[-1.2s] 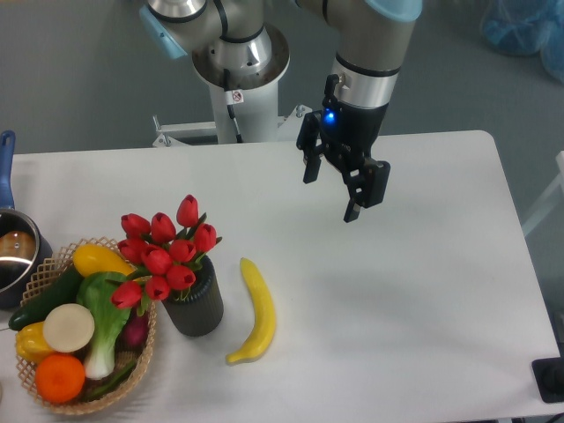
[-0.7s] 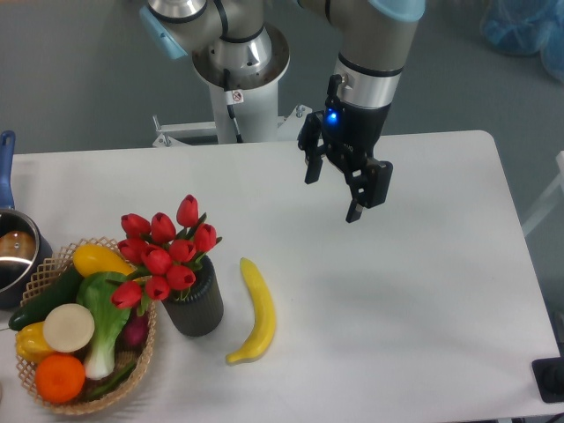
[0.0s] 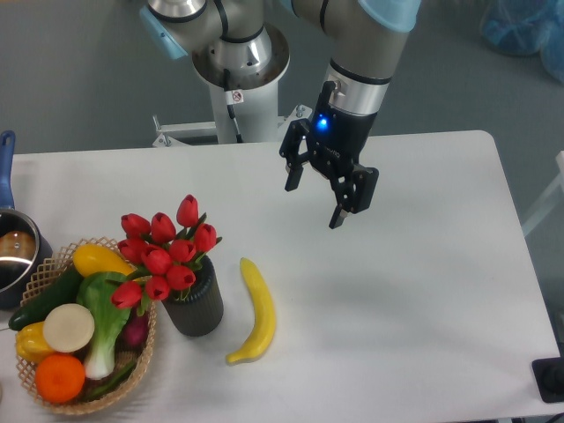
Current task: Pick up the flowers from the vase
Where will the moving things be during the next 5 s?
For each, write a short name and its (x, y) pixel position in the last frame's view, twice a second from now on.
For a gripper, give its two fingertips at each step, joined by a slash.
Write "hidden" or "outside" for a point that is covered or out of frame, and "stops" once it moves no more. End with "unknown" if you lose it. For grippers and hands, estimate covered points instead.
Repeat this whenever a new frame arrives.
red tulip bouquet: (168, 257) (168, 257) (168, 257) (168, 257) (168, 257) (168, 257) (168, 257) (167, 257) (160, 256) (154, 254) (153, 253)
gripper: (332, 225)/(291, 191) (325, 229)/(283, 197) (300, 233)/(261, 201) (258, 238)/(218, 202) (239, 252)/(202, 212) (224, 269)/(191, 228) (202, 284)/(173, 239) (191, 287)/(163, 241) (177, 287)/(151, 241) (166, 283)/(148, 249) (162, 277)/(152, 258)

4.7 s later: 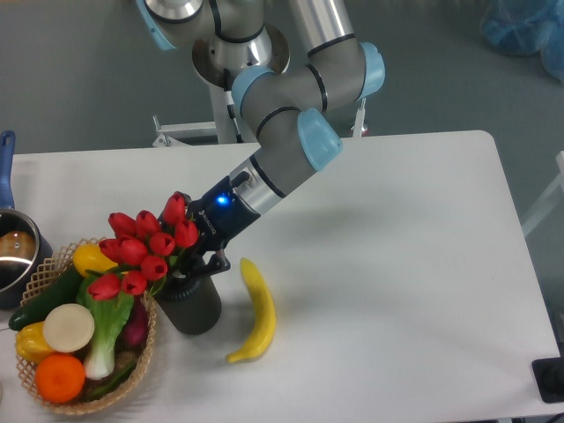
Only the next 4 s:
red tulip bouquet: (151, 253) (154, 253) (166, 241) (177, 218) (189, 194) (201, 171) (253, 160) (306, 162) (341, 164)
gripper: (162, 280)/(148, 254) (163, 277)/(152, 257) (173, 268)/(159, 247) (170, 248)/(155, 226) (166, 225)/(149, 201) (197, 206)/(178, 182) (247, 197)/(224, 172) (313, 200)/(287, 178) (342, 207)/(315, 188)

